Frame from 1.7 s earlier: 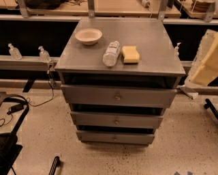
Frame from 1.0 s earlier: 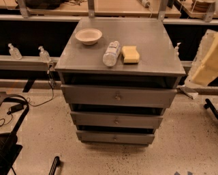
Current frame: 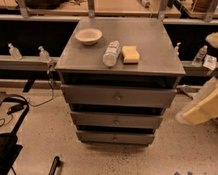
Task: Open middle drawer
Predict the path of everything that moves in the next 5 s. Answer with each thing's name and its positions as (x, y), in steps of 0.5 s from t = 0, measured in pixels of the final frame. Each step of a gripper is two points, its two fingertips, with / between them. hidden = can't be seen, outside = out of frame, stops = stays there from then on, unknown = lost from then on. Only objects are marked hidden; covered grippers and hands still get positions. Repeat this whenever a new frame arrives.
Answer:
robot gripper: (177, 118)/(206, 39) (168, 121)/(193, 46) (158, 125)/(179, 66) (147, 126)/(166, 85) (140, 124)/(159, 87) (134, 124)/(149, 87) (122, 129)/(132, 91) (114, 134)/(120, 98) (115, 135)/(119, 100) (116, 139)/(120, 103) (118, 144)/(122, 109)

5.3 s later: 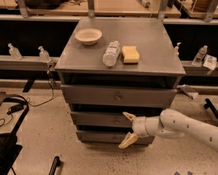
robot gripper: (120, 147)/(123, 113) (121, 145)/(126, 113) (123, 140)/(129, 110) (124, 137)/(131, 108) (124, 135)/(132, 108) (124, 136)/(132, 109) (124, 138)/(131, 110) (124, 142)/(131, 112) (125, 144)/(130, 115) (127, 141)/(132, 112) (128, 136)/(134, 108)

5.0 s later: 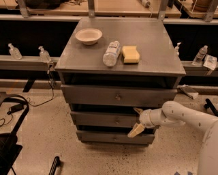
robot gripper: (128, 136)/(134, 108) (128, 136)/(133, 109) (127, 135)/(132, 110) (127, 135)/(131, 111) (126, 136)/(131, 112) (126, 137)/(131, 113) (126, 137)/(131, 114) (126, 140)/(130, 121) (126, 143)/(129, 128) (126, 144)/(129, 128) (127, 143)/(130, 124)

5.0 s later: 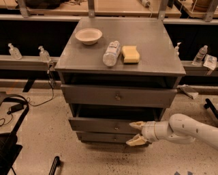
gray wooden drawer: (116, 121) (116, 121) (116, 121) (116, 121) (116, 122) (116, 124) (116, 126) stops
robot gripper: (127, 143)/(130, 124) (128, 136)/(130, 119) (127, 131)/(130, 117) (128, 132)/(130, 118) (127, 133)/(130, 119) (128, 137)/(130, 124) (128, 142)/(129, 129) (127, 145)/(128, 136) (129, 143)/(130, 131) (130, 131)/(131, 126) (131, 124)/(131, 122)

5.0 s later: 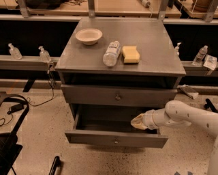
robot gripper: (131, 124)/(131, 122) (129, 125)/(129, 124) (126, 130)/(126, 128) (126, 131)/(126, 129) (126, 132)/(126, 130) (125, 132)/(125, 131) (124, 131)/(124, 129) (124, 128)/(124, 126) (123, 129)/(124, 127) (122, 132)/(122, 130) (122, 133)/(122, 132)

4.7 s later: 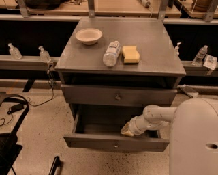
robot gripper: (121, 133)/(122, 131) (122, 133)/(122, 132) (123, 134)/(123, 132) (123, 135)/(123, 134) (124, 138)/(124, 137) (124, 137)/(124, 136) (125, 134)/(125, 132) (125, 130)/(125, 128) (122, 130)/(122, 128) (118, 130)/(118, 128) (115, 130)/(115, 127)

